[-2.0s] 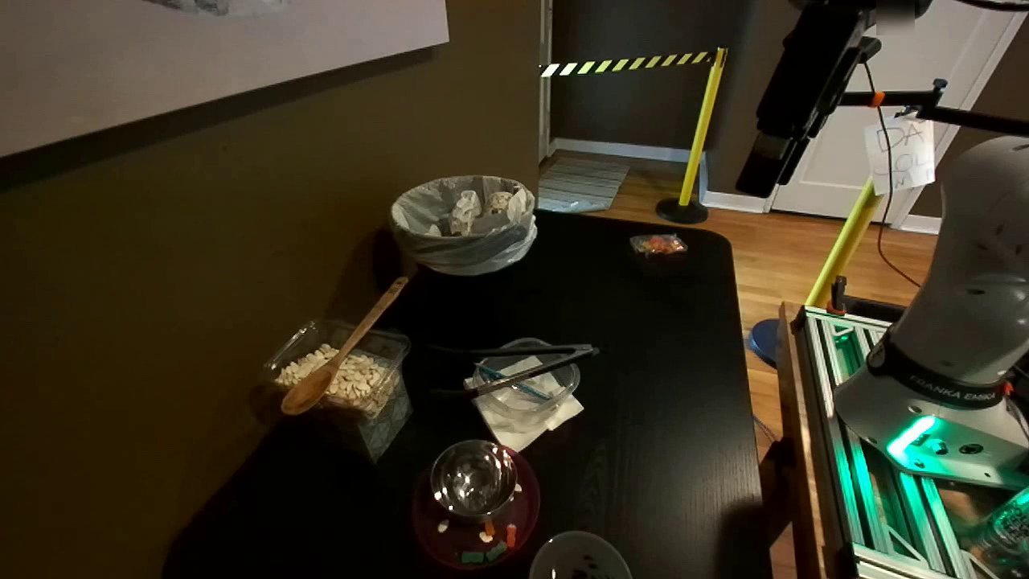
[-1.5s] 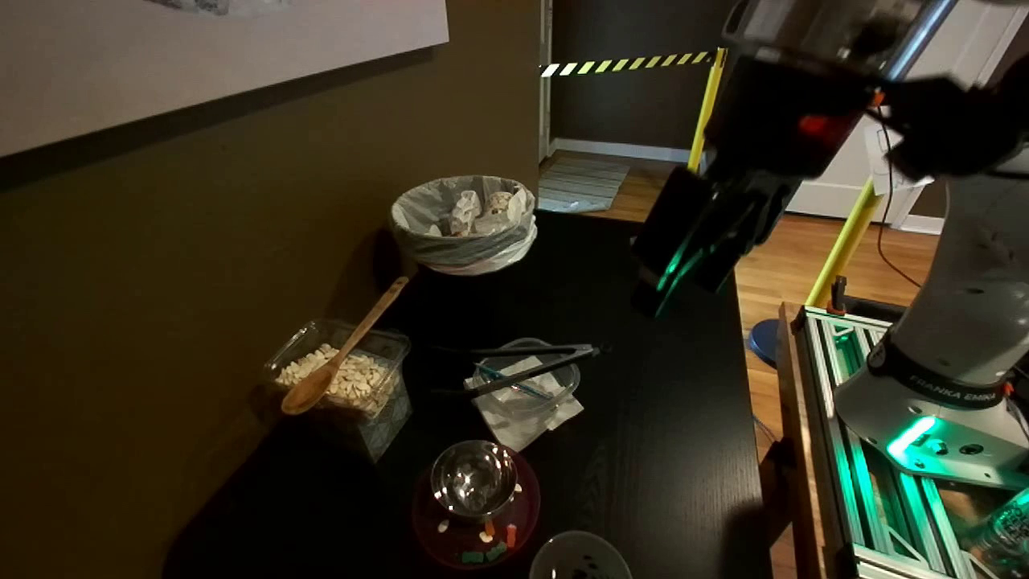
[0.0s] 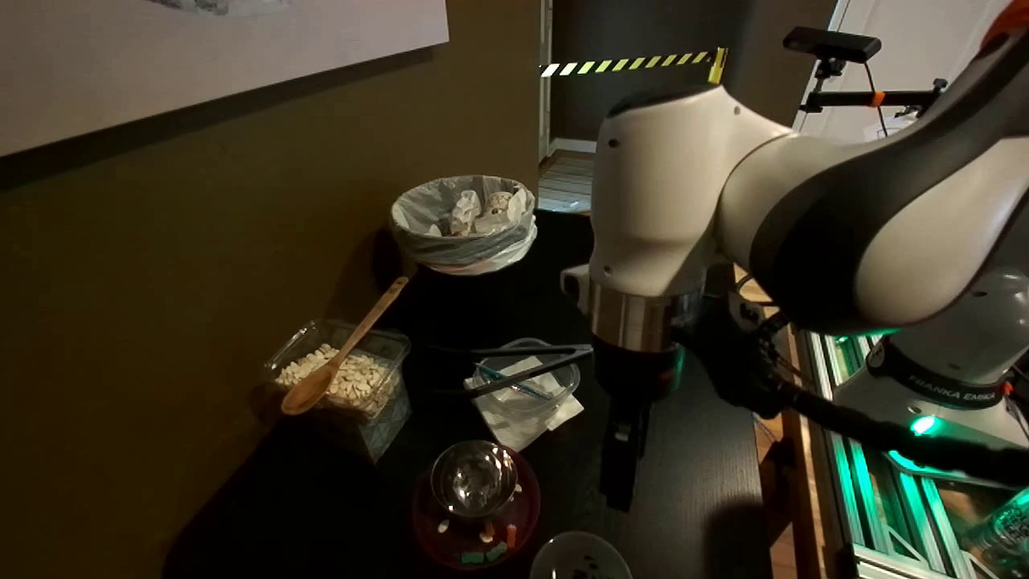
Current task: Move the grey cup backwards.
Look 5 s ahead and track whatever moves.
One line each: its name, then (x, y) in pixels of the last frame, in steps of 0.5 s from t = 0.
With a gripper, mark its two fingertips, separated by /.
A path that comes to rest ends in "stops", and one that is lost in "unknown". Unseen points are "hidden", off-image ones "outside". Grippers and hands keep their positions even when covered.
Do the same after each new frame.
grey translucent cup: (579, 577) (579, 577) (579, 577) (579, 577) (579, 577) (579, 577) (550, 577) (505, 577) (428, 547) (338, 533) (286, 544)
gripper: (632, 433)/(618, 497) (641, 508)/outside (613, 520)/outside (602, 524)/outside (594, 547)/outside (588, 556)/(588, 561) (568, 557)/(568, 562) (509, 531)/(508, 536) (446, 494)/(444, 498) (375, 477)/(372, 481) (320, 490)/(315, 494)

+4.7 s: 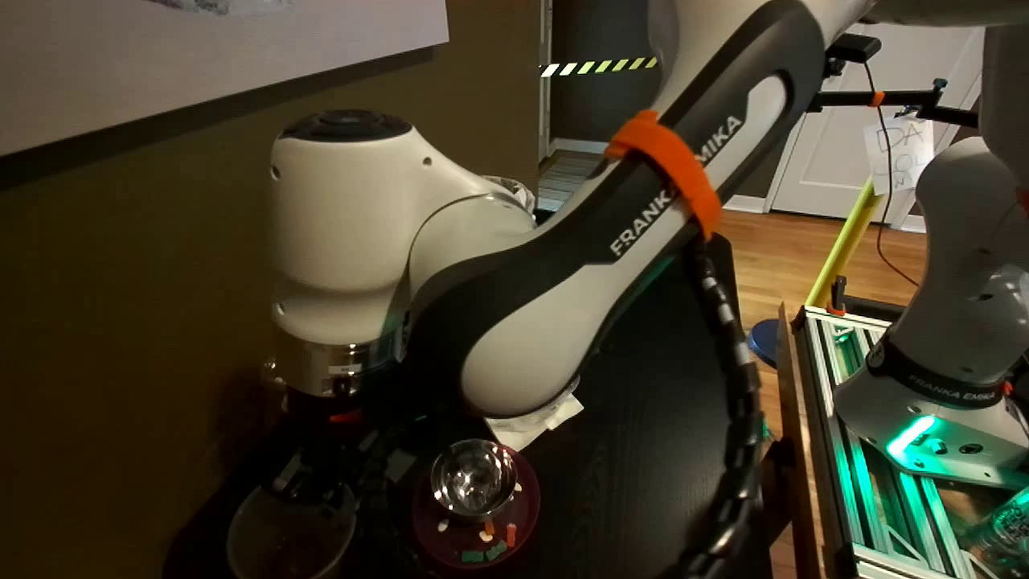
grey translucent cup: (299, 544) (277, 541) (278, 505) (273, 507) (267, 510) (273, 500) (278, 491) (278, 492) stops
gripper: (342, 491)/(338, 495) (323, 486)/(319, 490) (318, 453)/(314, 456) (307, 468)/(302, 471) (304, 471)/(299, 473) (313, 465)/(308, 466) (316, 460)/(312, 461) (316, 460)/(312, 461) (317, 470)/(312, 472) stops

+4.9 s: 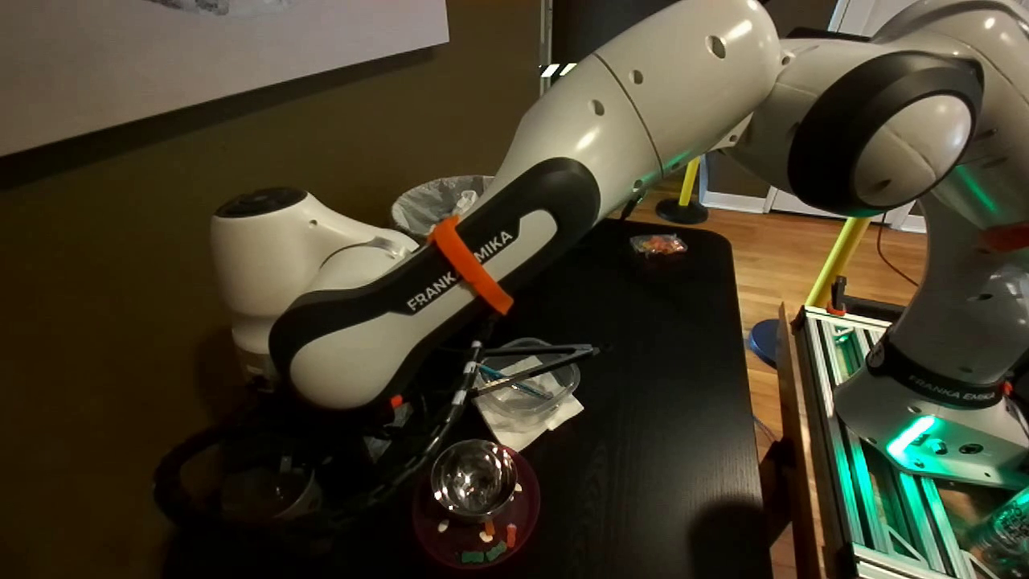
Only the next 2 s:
gripper: (321, 471)/(317, 473) (335, 465)/(300, 478) (349, 453)/(274, 482) (335, 444)/(253, 477) (319, 397)/(228, 432)

